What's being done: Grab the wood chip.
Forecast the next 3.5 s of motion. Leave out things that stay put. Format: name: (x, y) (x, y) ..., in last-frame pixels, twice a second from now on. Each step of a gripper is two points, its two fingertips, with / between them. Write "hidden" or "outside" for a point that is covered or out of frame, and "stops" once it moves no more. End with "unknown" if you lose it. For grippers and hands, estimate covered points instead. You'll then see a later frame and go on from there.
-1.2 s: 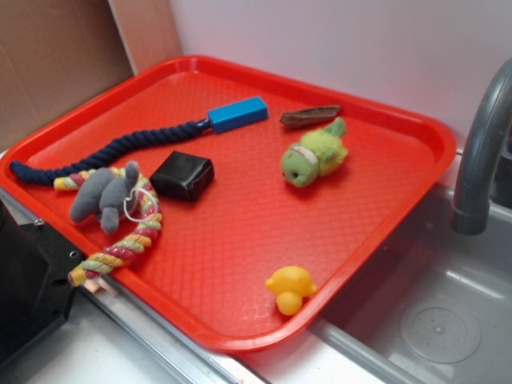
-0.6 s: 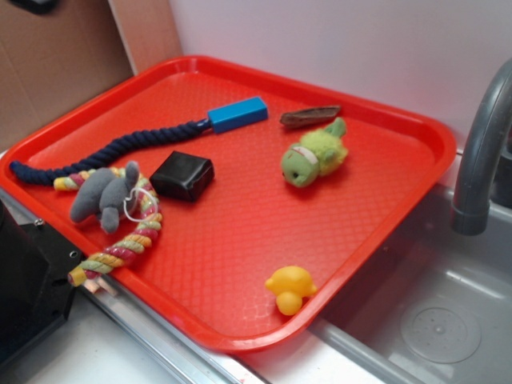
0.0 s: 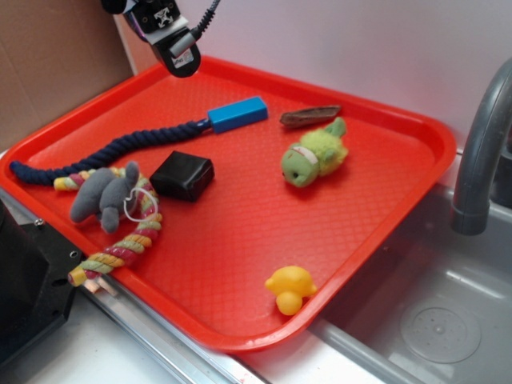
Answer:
brown wood chip: (310, 117) (310, 117) (310, 117) (310, 117) (310, 117) (310, 117) (258, 96) (207, 76)
robot's right gripper: (164, 42)/(191, 66) (213, 91)/(238, 118) (294, 102)/(321, 133) (267, 91)/(301, 121) (261, 97)/(301, 120) (285, 112)/(316, 130) (265, 111)/(283, 122) (182, 70)/(204, 75)

